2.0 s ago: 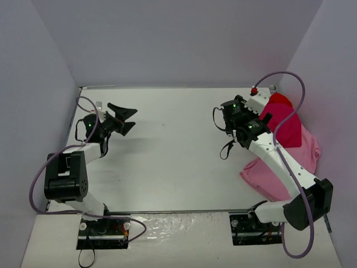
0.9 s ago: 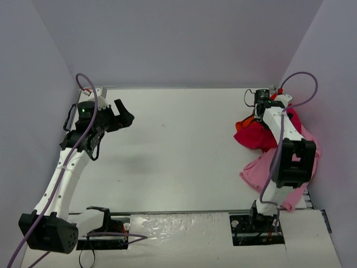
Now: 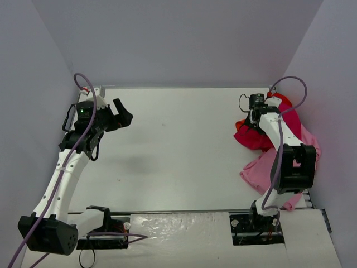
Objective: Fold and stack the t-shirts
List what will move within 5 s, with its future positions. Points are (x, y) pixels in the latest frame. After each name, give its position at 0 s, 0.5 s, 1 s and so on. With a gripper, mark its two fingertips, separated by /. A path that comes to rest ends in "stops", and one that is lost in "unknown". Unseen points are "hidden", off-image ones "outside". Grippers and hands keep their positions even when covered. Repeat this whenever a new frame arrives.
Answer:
crimson t-shirt: (271, 128) (264, 124) (195, 117) (166, 121) (163, 131) (160, 140) stops
robot's left gripper: (115, 120)/(131, 116) (115, 120)/(131, 116) (115, 120)/(131, 115) (116, 120)/(132, 116) (112, 123)/(129, 118) (98, 119)/(115, 112) (100, 119)/(118, 114) stops
robot's right gripper: (254, 128)/(269, 135) (256, 131)/(256, 131) (199, 98)/(199, 98) (192, 112)/(205, 112) (155, 150)/(164, 146) (132, 165)/(140, 160) (120, 162)/(127, 157) (121, 160)/(127, 155) (123, 164)/(129, 157) (119, 153)/(126, 145) (124, 154)/(129, 148)

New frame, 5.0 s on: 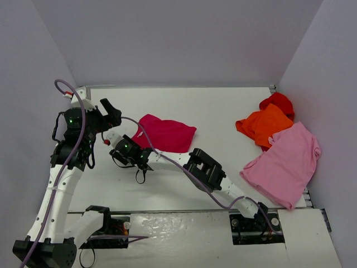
crimson t-shirt: (161, 138) (164, 137) (169, 137) (181, 125) (193, 124) (202, 125) (204, 126) (203, 126) (200, 124) stops
robot's left gripper: (101, 118)/(119, 112) (102, 118)/(119, 112) (106, 103)/(122, 99) (103, 114)/(119, 109) (103, 117)/(120, 111) (103, 117)/(120, 112) (104, 118)/(121, 112) stops
robot's right gripper: (123, 155)/(129, 147) (132, 152)/(132, 152) (152, 120)/(152, 120) (197, 77)/(197, 77) (233, 73)/(233, 73) (232, 99)/(240, 98) (182, 102)/(189, 100) (163, 129)/(169, 127) (154, 119)/(154, 119) (148, 119)/(153, 118) (140, 128)/(145, 126)

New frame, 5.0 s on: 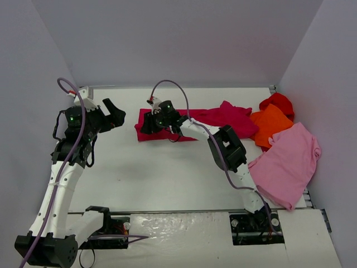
crimson t-shirt: (199, 123) (199, 123) (199, 123) (199, 123) (193, 129) (179, 145) (179, 146) (180, 147) (180, 147) (179, 146) (176, 142)
robot's left gripper: (107, 118)/(123, 113) (107, 118)/(123, 113) (107, 118)/(124, 113) (108, 118)/(124, 113) (108, 118)/(124, 113) (108, 118)/(124, 113) (128, 120)/(131, 119) (143, 140)/(143, 140) (149, 158)/(149, 158) (152, 155)/(152, 155) (146, 146)/(146, 146)
robot's right gripper: (141, 131)/(146, 129) (143, 131)/(147, 129) (144, 119)/(149, 117) (154, 126)/(154, 126) (148, 137)/(148, 137) (146, 190)/(151, 185) (158, 175)/(167, 170) (165, 156)/(173, 153) (169, 156)/(177, 153) (171, 158)/(176, 155) (162, 168)/(167, 165)

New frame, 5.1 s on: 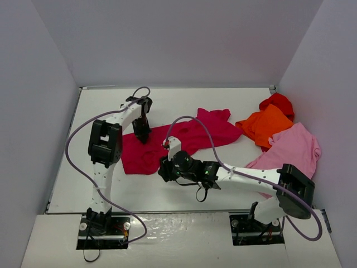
robot's left gripper: (144, 143)/(144, 143) (139, 135)/(139, 135) (133, 131)/(133, 131) (125, 125)/(125, 125) (126, 124)/(126, 124) (126, 124)/(126, 124) (128, 123)/(128, 123) (129, 124)/(129, 124) stops
robot's right gripper: (160, 172)/(165, 169) (155, 182)/(159, 179) (134, 157)/(139, 154) (143, 152)/(148, 149) (147, 153)/(152, 149) (143, 149)/(146, 145) (148, 148)/(149, 144) (145, 156)/(145, 156) (147, 123)/(147, 123) (143, 134)/(148, 128) (148, 150)/(152, 145)

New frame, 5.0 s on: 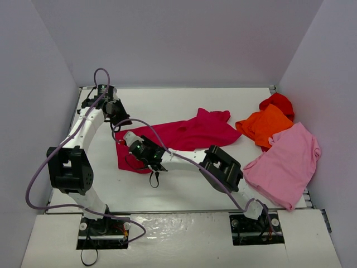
robot's left gripper: (131, 123)/(131, 123) (131, 123)/(131, 123) (130, 122)/(130, 122) (130, 122)/(130, 122) (130, 122)/(130, 122) (130, 122)/(130, 122) (129, 118)/(129, 118) (131, 101)/(131, 101) (131, 101)/(131, 101) (136, 114)/(136, 114) (135, 123)/(135, 123)
robot's right gripper: (148, 150)/(152, 145) (142, 149)/(146, 144) (142, 149)/(145, 144) (147, 150)/(150, 146) (143, 146)/(146, 141) (144, 142)/(144, 142) (147, 134)/(147, 134) (151, 108)/(151, 108) (145, 100)/(150, 97) (149, 112)/(160, 108) (143, 141)/(154, 136)

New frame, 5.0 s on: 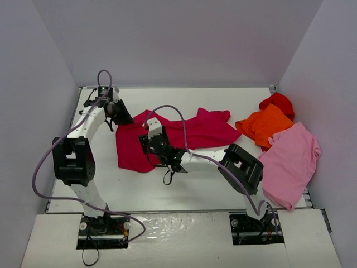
robot's left gripper: (134, 122)/(134, 122) (113, 122)/(116, 121) (116, 124)/(122, 124) (134, 106)/(142, 107) (139, 118)/(153, 119) (139, 120)/(152, 122) (133, 120)/(144, 121) (136, 120)/(147, 121) (139, 121)/(144, 122) (142, 123)/(142, 123) (137, 117)/(137, 117)
robot's right gripper: (144, 142)/(155, 137) (147, 148)/(158, 144) (146, 159)/(157, 154) (155, 161)/(166, 156) (162, 162)/(174, 158) (166, 165)/(177, 161) (165, 165)/(176, 161) (165, 166)/(176, 162) (165, 168)/(176, 164) (165, 170)/(176, 166) (164, 172)/(175, 167)

